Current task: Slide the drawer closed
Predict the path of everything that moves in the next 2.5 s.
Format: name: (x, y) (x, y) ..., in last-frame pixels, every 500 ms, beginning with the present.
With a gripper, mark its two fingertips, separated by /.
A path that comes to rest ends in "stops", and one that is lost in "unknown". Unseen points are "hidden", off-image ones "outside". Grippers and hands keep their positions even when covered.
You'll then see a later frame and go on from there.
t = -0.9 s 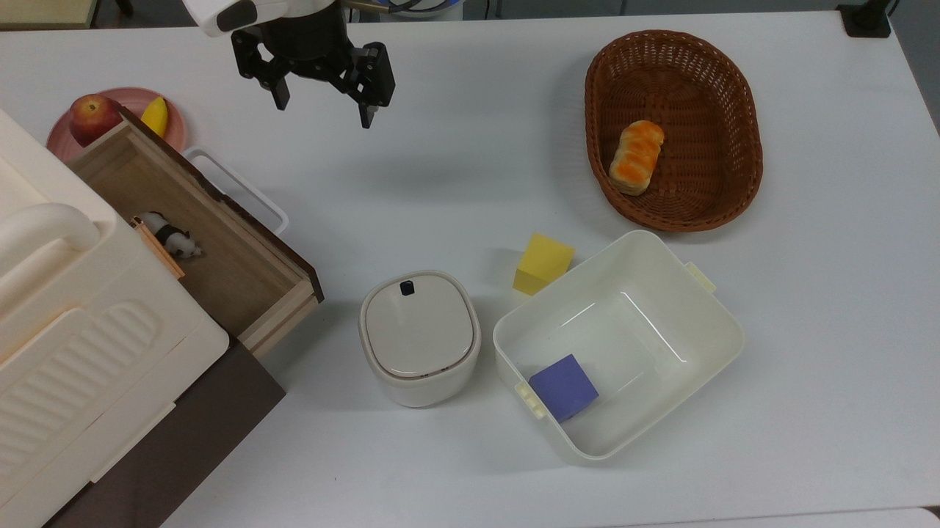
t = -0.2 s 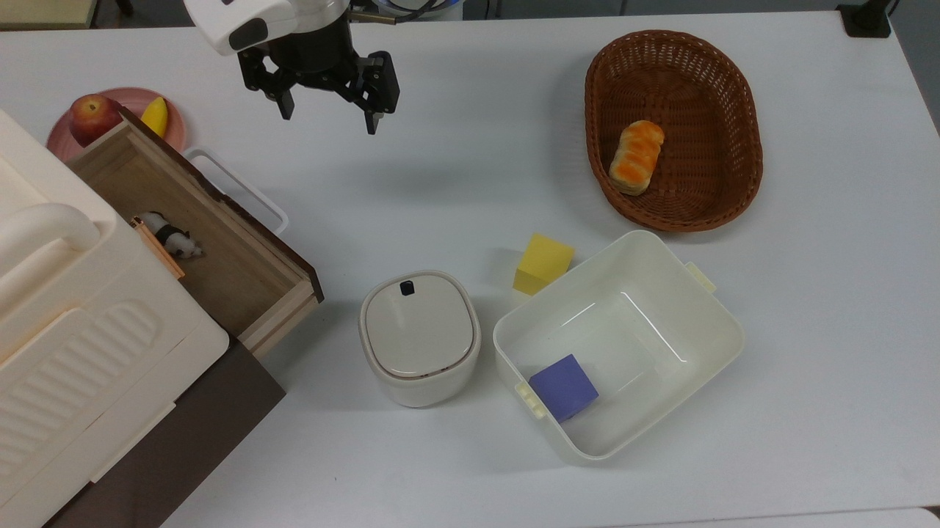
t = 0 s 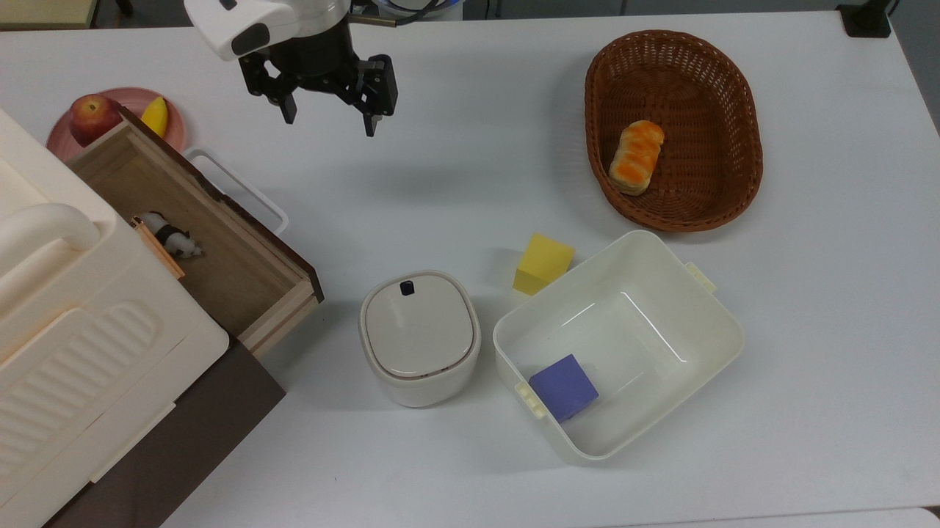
brown drawer with white handle: (191, 239) (191, 239) (179, 249) (144, 278) (119, 299) (117, 301)
gripper: (295, 117)/(369, 128) (333, 137)/(345, 140) (299, 206)/(304, 209) (218, 233)/(223, 237) (179, 246)/(184, 251) (214, 215)/(224, 220)

